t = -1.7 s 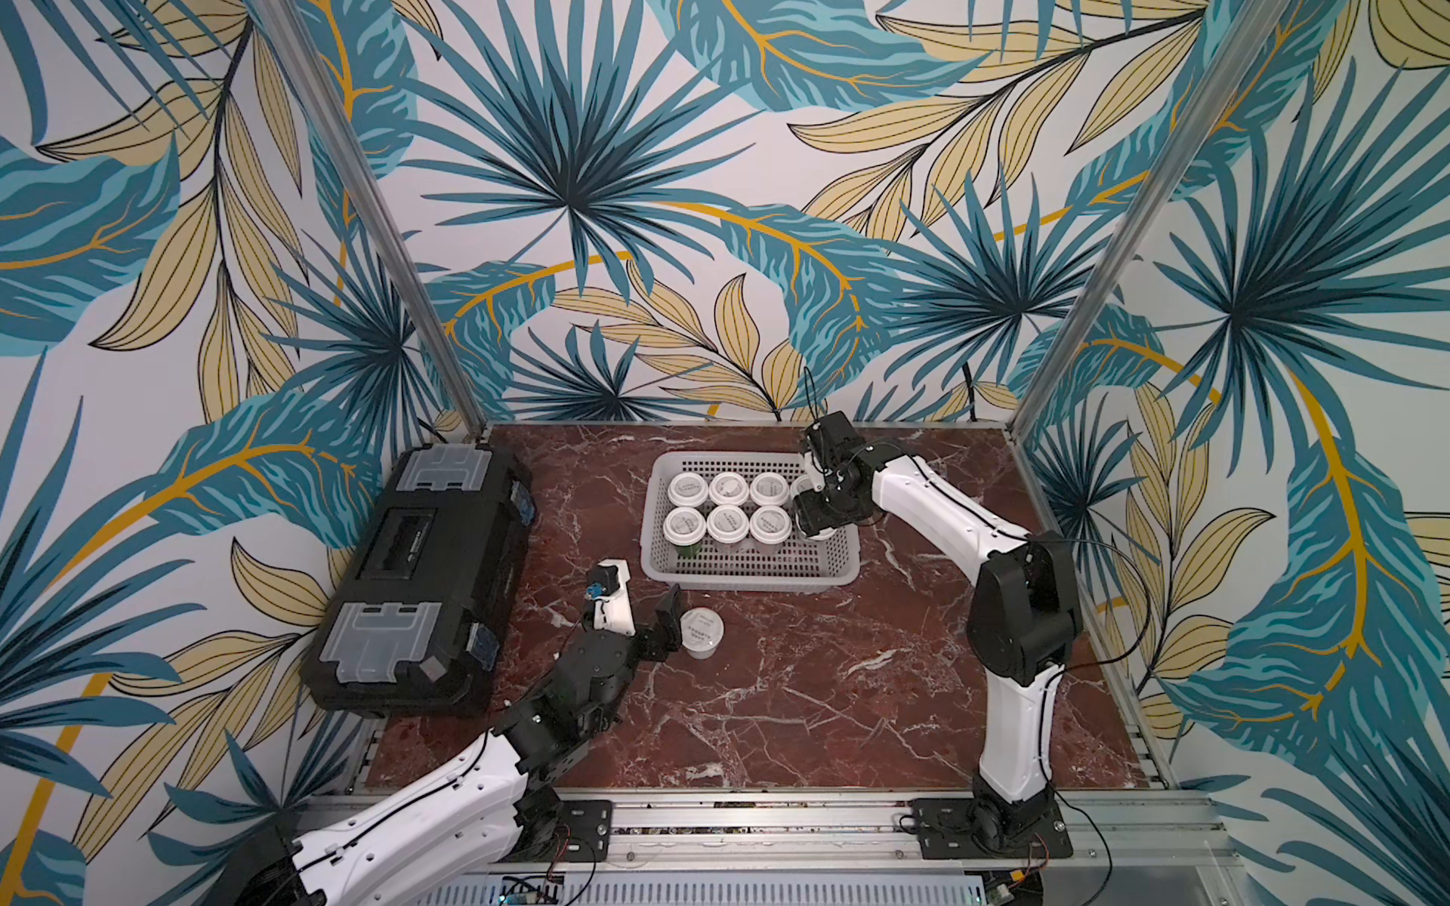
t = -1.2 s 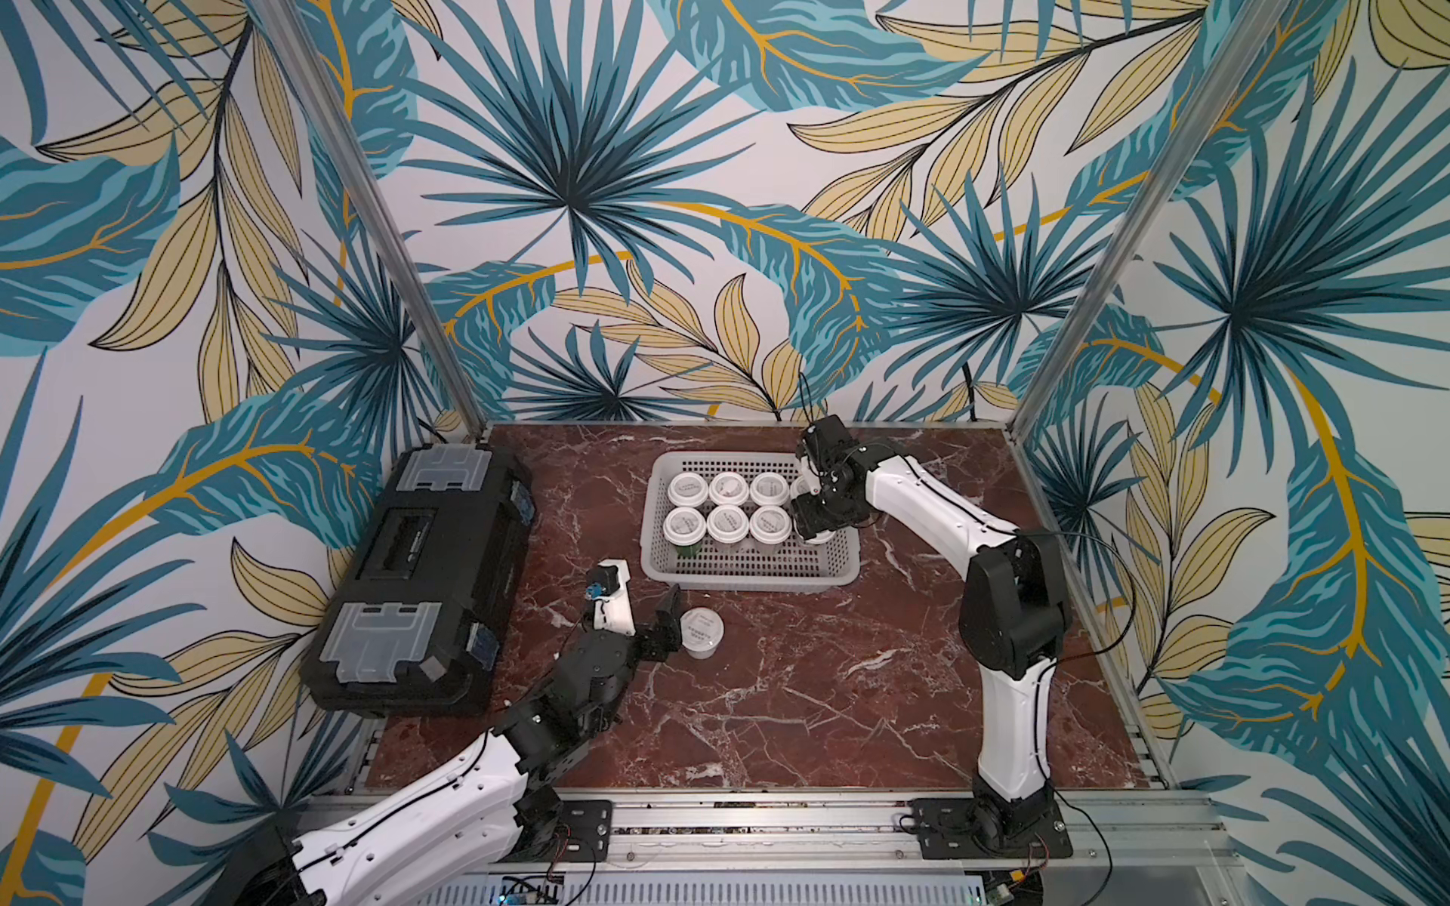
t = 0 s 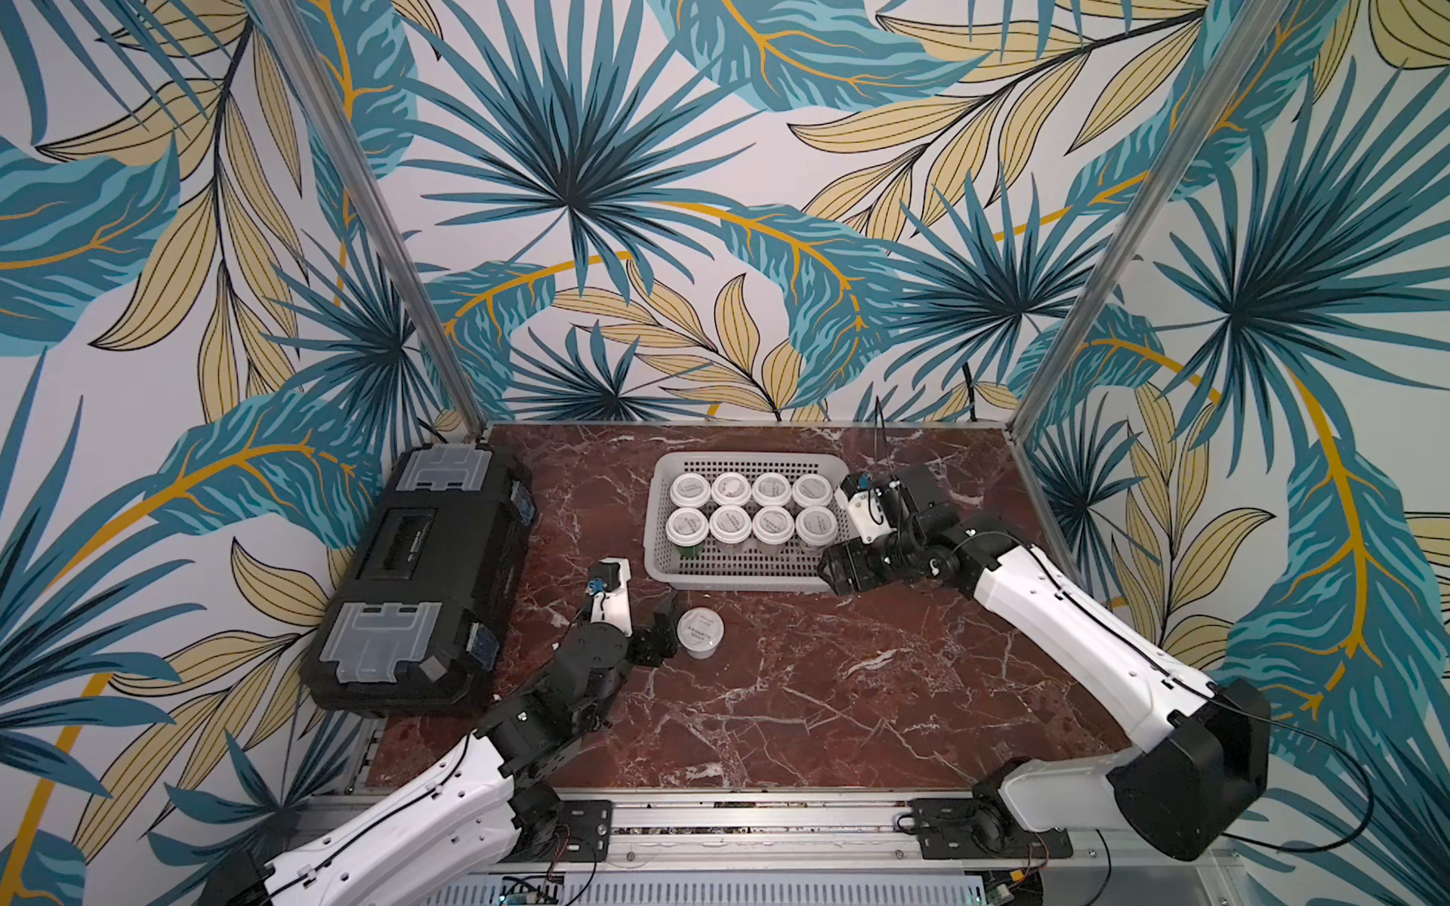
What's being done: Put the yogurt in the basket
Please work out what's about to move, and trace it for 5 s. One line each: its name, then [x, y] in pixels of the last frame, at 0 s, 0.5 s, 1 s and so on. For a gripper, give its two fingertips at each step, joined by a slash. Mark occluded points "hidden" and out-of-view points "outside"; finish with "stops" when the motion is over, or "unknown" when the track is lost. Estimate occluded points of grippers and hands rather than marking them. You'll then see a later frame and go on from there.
robot's left gripper: [625, 591]/[675, 595] [642, 614]/[687, 624] [675, 639]/[715, 652] [690, 632]/[729, 647] [675, 621]/[721, 641] [672, 617]/[719, 637] [680, 623]/[725, 643] [680, 622]/[724, 641] [682, 621]/[723, 640] stops
robot's right gripper: [819, 571]/[865, 556] [830, 633]/[868, 623] [836, 620]/[875, 612] [831, 624]/[870, 615] stops

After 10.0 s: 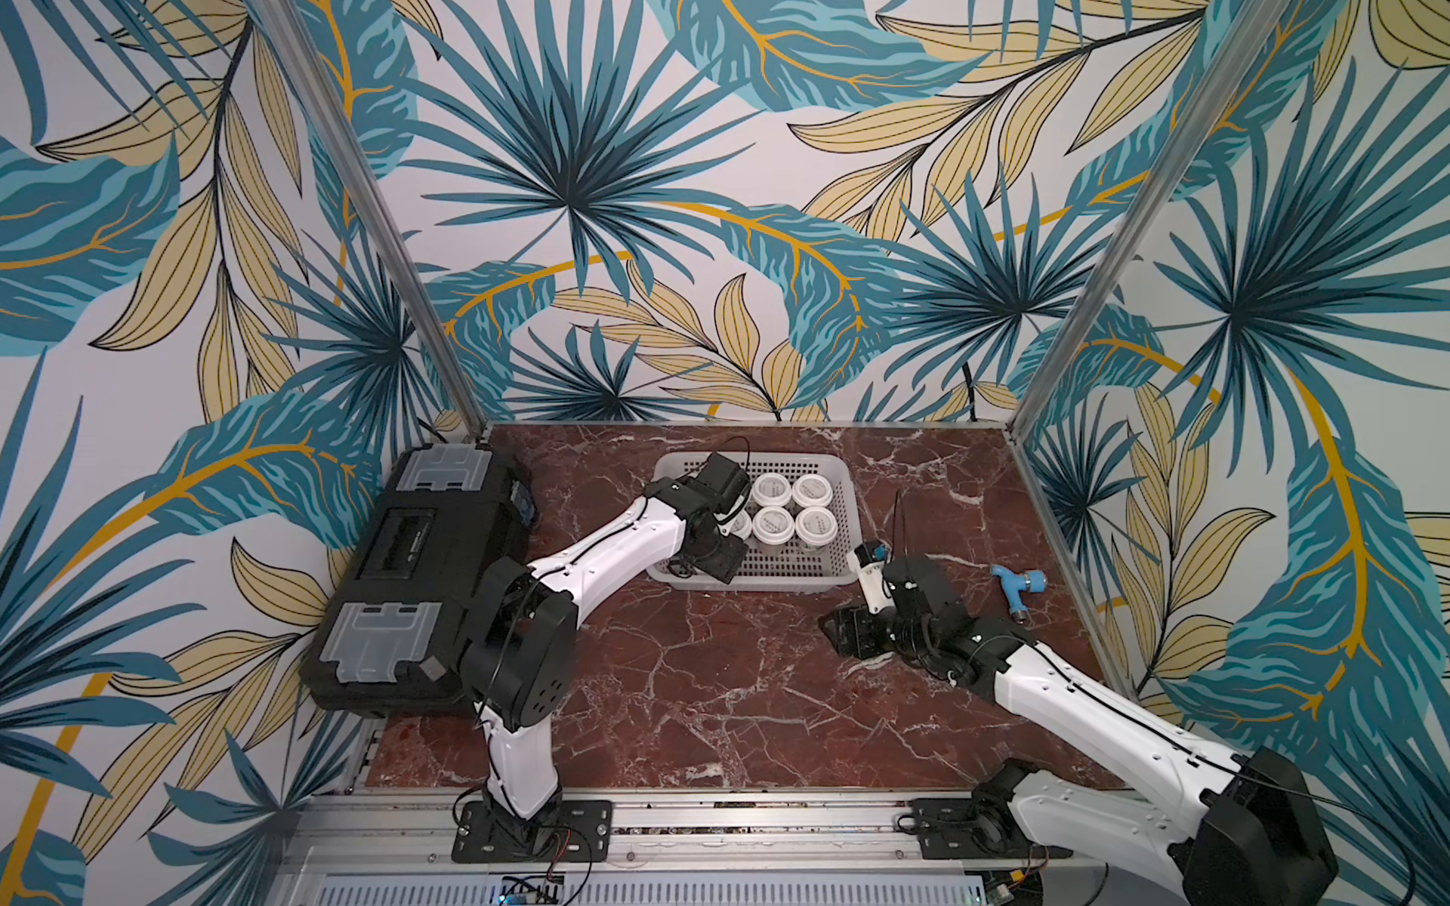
robot's left gripper: [699, 550]/[734, 569] [707, 527]/[744, 546] [703, 540]/[745, 559] [678, 543]/[733, 564] [650, 560]/[707, 581] [602, 563]/[665, 580] [541, 565]/[607, 571] [554, 561]/[613, 569] [560, 541]/[618, 549] [550, 540]/[607, 544] [564, 539]/[619, 549]
robot's right gripper: [819, 623]/[857, 614] [816, 624]/[859, 613] [816, 612]/[867, 599] [812, 570]/[865, 555] [821, 552]/[878, 533] [850, 550]/[911, 528] [887, 550]/[951, 533] [915, 542]/[981, 532] [921, 540]/[985, 537] [904, 539]/[963, 537] [906, 541]/[962, 542]

